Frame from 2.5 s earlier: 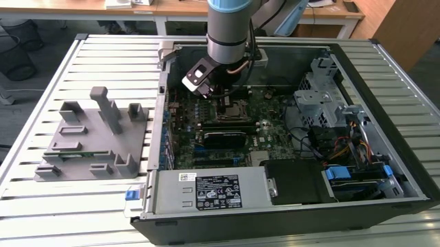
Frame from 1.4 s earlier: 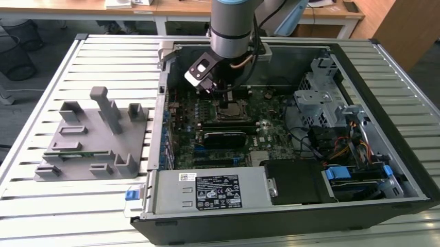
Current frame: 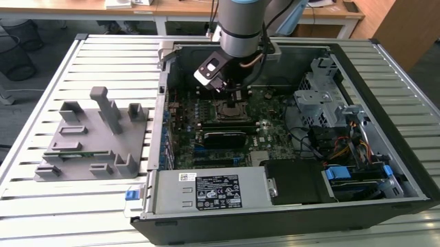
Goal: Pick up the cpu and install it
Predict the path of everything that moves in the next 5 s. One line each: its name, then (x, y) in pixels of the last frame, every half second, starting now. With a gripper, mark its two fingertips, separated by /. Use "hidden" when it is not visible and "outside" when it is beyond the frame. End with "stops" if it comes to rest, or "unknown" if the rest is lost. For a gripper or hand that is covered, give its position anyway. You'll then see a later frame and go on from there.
gripper: (230, 109)/(230, 109) (232, 109)/(232, 109) (233, 109)/(233, 109) (233, 108)/(233, 108) (233, 106)/(233, 106) (233, 104)/(233, 104) (234, 101)/(234, 101) stops

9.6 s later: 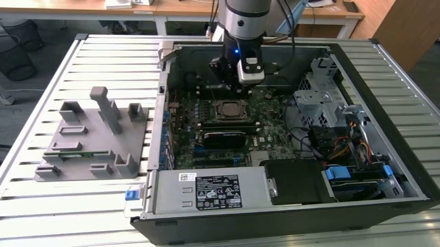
gripper: (233, 100)/(233, 100) (233, 100)/(232, 100) (233, 100)/(232, 100) (233, 99)/(232, 99) (234, 99)/(234, 98) (233, 98)/(233, 98) (232, 98)/(232, 98) (231, 98)/(231, 98) (228, 98)/(228, 98) (222, 98)/(222, 98) (216, 99)/(216, 99)

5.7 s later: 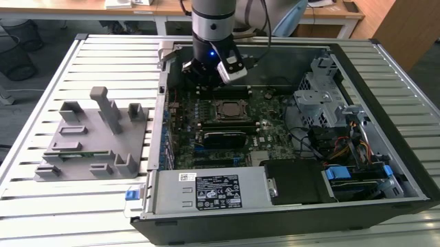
metal CPU socket lever: (212, 95) (212, 95) (212, 95) (212, 94) (212, 94) (212, 94) (213, 94) (214, 93) (219, 94) (224, 95) (227, 96)
gripper: (210, 98)/(209, 98) (207, 97)/(207, 97) (206, 94)/(206, 94) (205, 92)/(205, 92) (205, 91)/(205, 91) (205, 90)/(205, 90) (205, 90)/(205, 90) (207, 90)/(207, 90) (213, 90)/(213, 90) (218, 91)/(218, 91) (218, 88)/(218, 88)

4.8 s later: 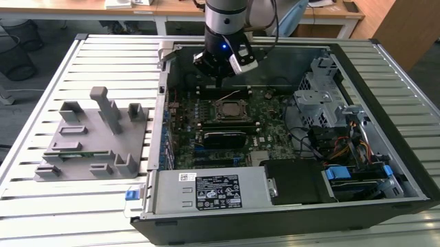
gripper: (218, 89)/(218, 89) (220, 88)/(220, 88) (224, 89)/(223, 89) (223, 90)/(223, 90) (225, 91)/(225, 91) (227, 91)/(227, 91) stops

